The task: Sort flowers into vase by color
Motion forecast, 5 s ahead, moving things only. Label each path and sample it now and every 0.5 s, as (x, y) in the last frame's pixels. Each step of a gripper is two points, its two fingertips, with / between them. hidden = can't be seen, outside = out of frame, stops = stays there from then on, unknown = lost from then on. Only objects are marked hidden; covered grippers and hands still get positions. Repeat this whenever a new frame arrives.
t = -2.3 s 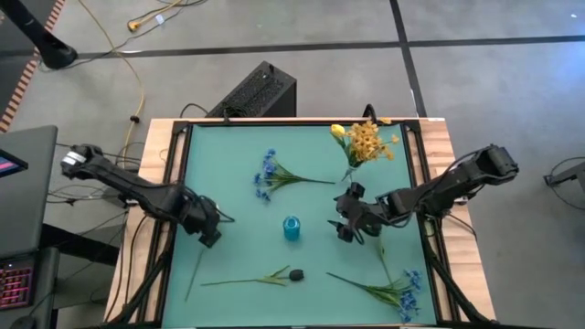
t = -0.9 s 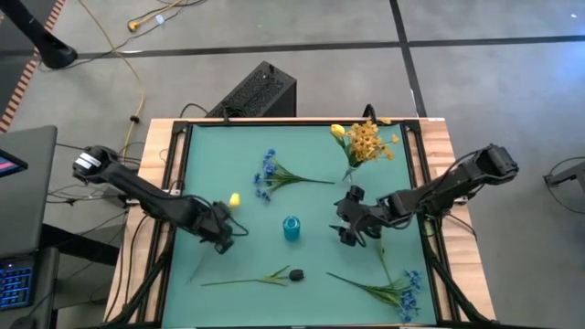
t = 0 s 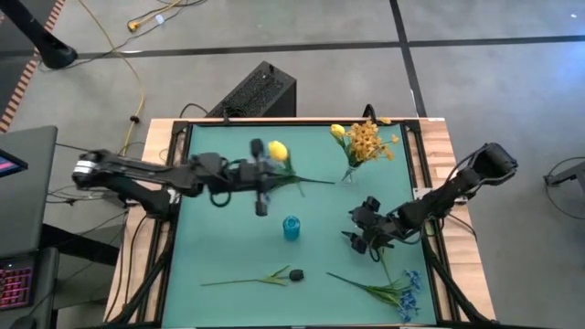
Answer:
yellow tulip: (287, 166) (335, 177) (346, 168) (346, 163) (346, 158) (344, 148) (347, 143) (347, 143) (349, 145) (351, 148) (348, 155)
robot's left gripper: (295, 173)/(295, 173) (346, 178)/(346, 178) (352, 167)/(352, 167) (351, 164)/(351, 164) (348, 158)/(348, 158) (346, 151)/(346, 151) (348, 147)/(348, 147) (347, 148)/(347, 148) (351, 147)/(351, 147) (355, 153)/(355, 153) (352, 156)/(352, 156)

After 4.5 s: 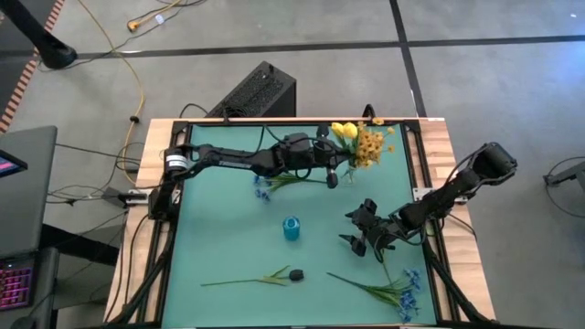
yellow tulip: (351, 148) (348, 155) stops
robot's left gripper: (355, 153)/(355, 153) (352, 156)/(352, 156) (343, 155)/(345, 166) (335, 154)/(336, 168) (304, 149)/(305, 163) (270, 166)/(273, 181) (259, 187)/(260, 202) (259, 185)/(260, 201) (259, 185)/(260, 200) (259, 188)/(260, 203) (260, 190)/(260, 206)
robot's right gripper: (339, 236)/(346, 216) (339, 236)/(345, 216) (339, 236)/(345, 216) (339, 236)/(345, 216) (336, 245)/(339, 224) (330, 252)/(332, 230) (334, 257)/(341, 239) (327, 271)/(334, 255) (346, 292)/(355, 273) (356, 293)/(366, 276) (354, 295)/(363, 277)

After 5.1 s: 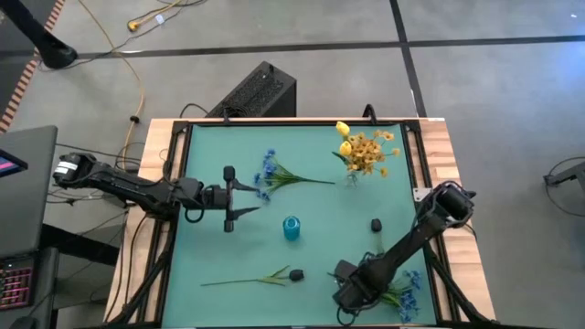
blue flower bunch: (388, 292) (388, 292) (388, 292) (388, 292) (388, 292) (388, 292) (387, 291) (386, 289) (364, 235) (334, 182) (321, 167)
robot's right gripper: (354, 295)/(363, 277) (358, 299)/(364, 284) (347, 279)/(348, 278) (351, 281)/(352, 278) (360, 293)/(366, 281) (363, 294)/(369, 282) (364, 292)/(365, 290) (364, 284)/(365, 283) (343, 236)/(343, 236) (314, 201)/(313, 201) (311, 182)/(310, 182)

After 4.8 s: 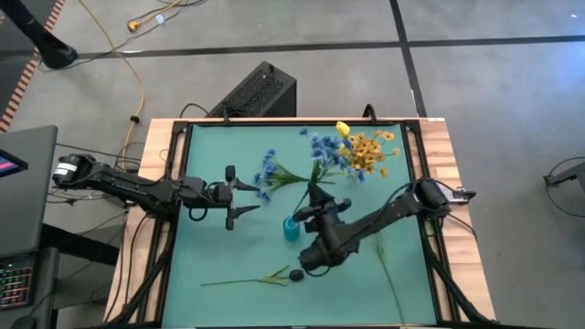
blue flower bunch: (321, 167) (320, 167) (320, 167) (321, 168) (322, 169) (334, 176) (326, 148) (295, 154) (261, 200) (275, 199) (269, 206)
robot's left gripper: (260, 190)/(260, 205) (264, 191)/(263, 205) (298, 188)/(297, 202) (308, 195)/(306, 209) (307, 199)/(307, 202) (308, 196)/(308, 196) (302, 161)/(302, 161) (278, 169)/(278, 169) (275, 208)/(274, 209) (276, 211)/(276, 211) (272, 218)/(272, 218)
robot's right gripper: (311, 183)/(310, 184) (311, 188)/(310, 188) (311, 185)/(310, 185) (311, 186)/(310, 186) (311, 186)/(310, 186) (313, 185)/(309, 186) (317, 199)/(310, 196) (334, 222)/(334, 213) (324, 215)/(330, 208) (299, 241)/(299, 230) (281, 222)/(284, 212)

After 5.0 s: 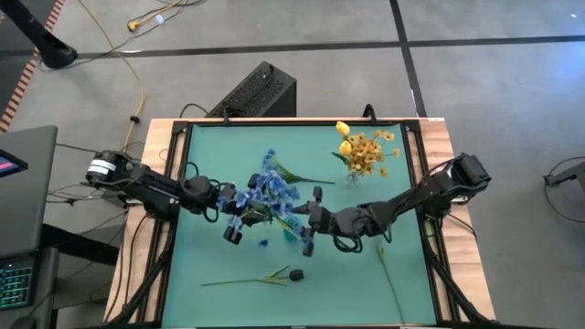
blue flower bunch: (269, 206) (273, 202) (279, 200) (284, 199) (275, 196) (273, 194) (266, 197) (249, 209) (258, 208) (273, 204) (280, 204)
robot's left gripper: (272, 218)/(272, 218) (276, 211)/(276, 211) (277, 209)/(277, 210) (282, 210)/(282, 210) (284, 213)/(284, 213) (284, 207)/(284, 207) (279, 205)/(279, 205) (272, 222)/(272, 222) (287, 240)/(287, 240) (289, 215)/(289, 215) (289, 220)/(289, 220)
robot's right gripper: (281, 222)/(284, 212) (273, 215)/(275, 204) (272, 210)/(273, 204) (276, 210)/(276, 208) (282, 212)/(282, 211) (282, 213)/(284, 207) (301, 224)/(305, 209) (310, 242)/(313, 228) (309, 248)/(313, 235) (306, 243)/(310, 231) (304, 239)/(308, 226)

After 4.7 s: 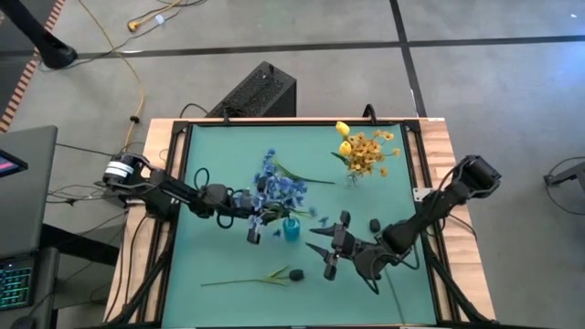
blue flower bunch: (279, 202) (282, 205) (284, 208) (287, 211) (282, 213) (276, 215) (280, 227) (282, 230) stops
robot's left gripper: (289, 214)/(289, 214) (290, 220)/(290, 220) (292, 220)/(292, 220) (293, 218)/(293, 219) (294, 218)/(294, 224) (281, 214)/(279, 223) (279, 215)/(277, 224) (277, 212)/(275, 222) (269, 190)/(268, 199) (282, 165)/(282, 176) (305, 168)/(302, 182)

